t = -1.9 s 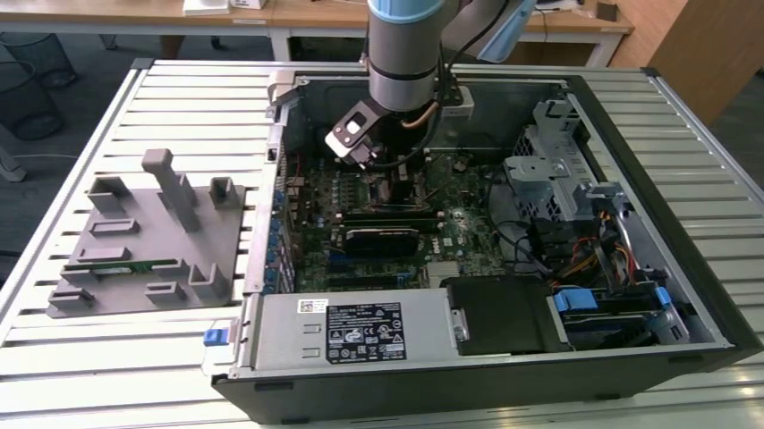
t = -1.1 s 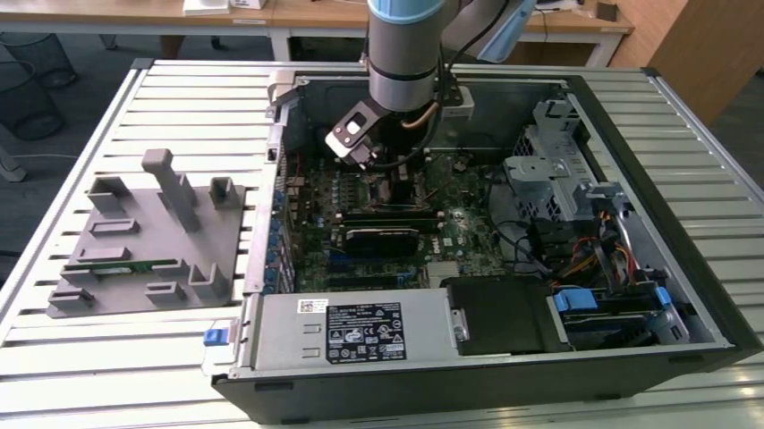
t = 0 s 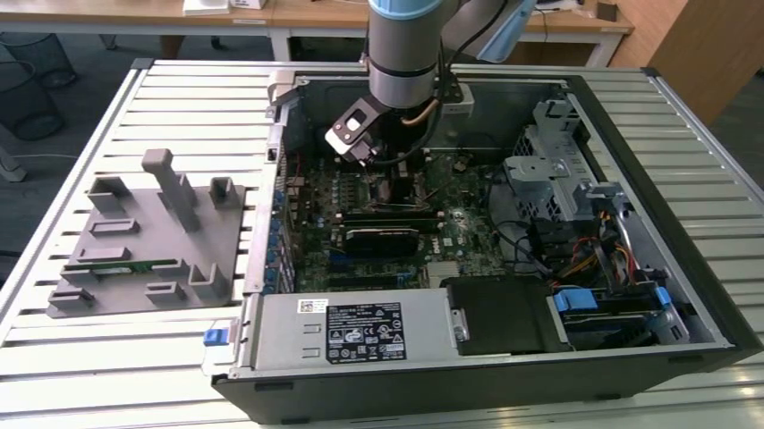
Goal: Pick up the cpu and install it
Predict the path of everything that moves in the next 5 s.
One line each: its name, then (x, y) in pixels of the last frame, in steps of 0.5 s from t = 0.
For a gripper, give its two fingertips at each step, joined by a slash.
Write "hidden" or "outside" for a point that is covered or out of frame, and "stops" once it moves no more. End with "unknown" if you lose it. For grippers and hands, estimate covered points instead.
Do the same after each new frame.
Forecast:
gripper: (395, 208)/(391, 183) (395, 208)/(391, 184) (395, 207)/(391, 183) (395, 205)/(392, 184) (395, 201)/(393, 188) (394, 194)/(394, 193) (394, 193)/(394, 193) (394, 192)/(394, 191) (394, 190)/(394, 189) stops

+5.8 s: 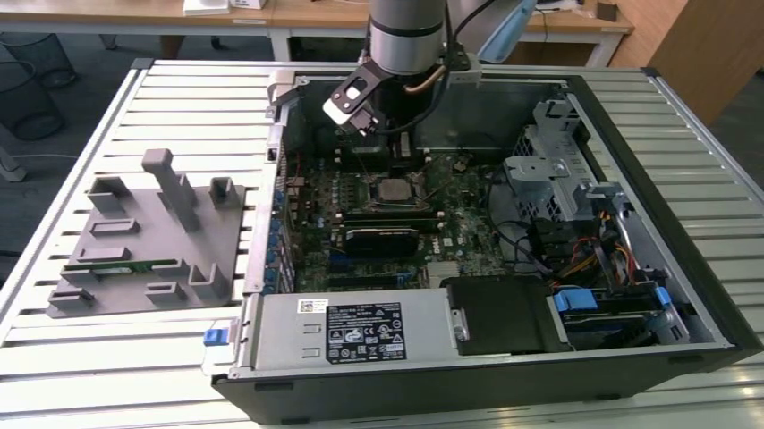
gripper: (395, 180)/(395, 180) (396, 175)/(396, 175) (397, 170)/(396, 170) (397, 173)/(397, 172) (397, 175)/(397, 175) (397, 174)/(397, 174) (398, 170)/(398, 169) (398, 170)/(398, 170) (400, 171)/(400, 170) (408, 170)/(408, 170) (409, 166)/(409, 166)

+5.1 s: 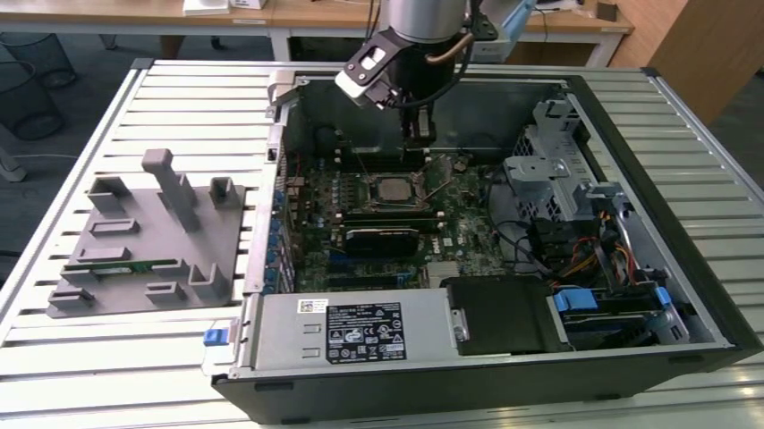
gripper: (409, 165)/(409, 165) (414, 165)/(414, 165) (425, 165)/(425, 165) (428, 166)/(428, 166) (435, 167)/(435, 167) (439, 166)/(439, 166) (442, 165)/(442, 164) (447, 164)/(447, 164) (450, 164)/(450, 164) (455, 165)/(455, 165) (459, 167)/(459, 167)

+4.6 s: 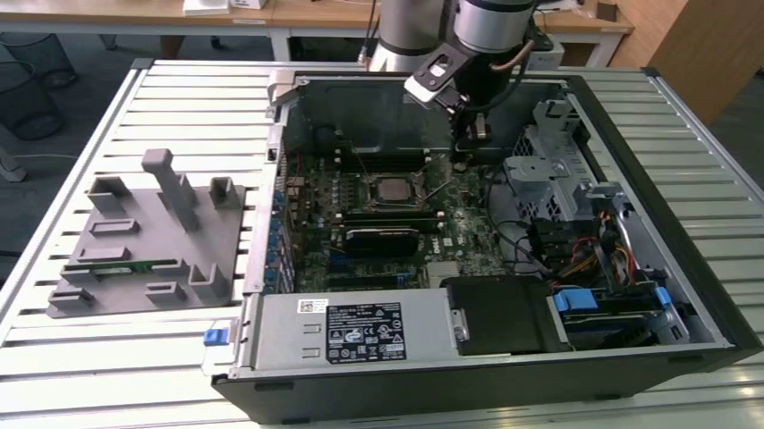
gripper: (456, 165)/(456, 165) (459, 168)/(459, 167) (461, 170)/(461, 170) (459, 173)/(459, 173) (451, 174)/(451, 174) (450, 174)/(450, 174) (449, 174)/(449, 174) (445, 174)/(445, 174) stops

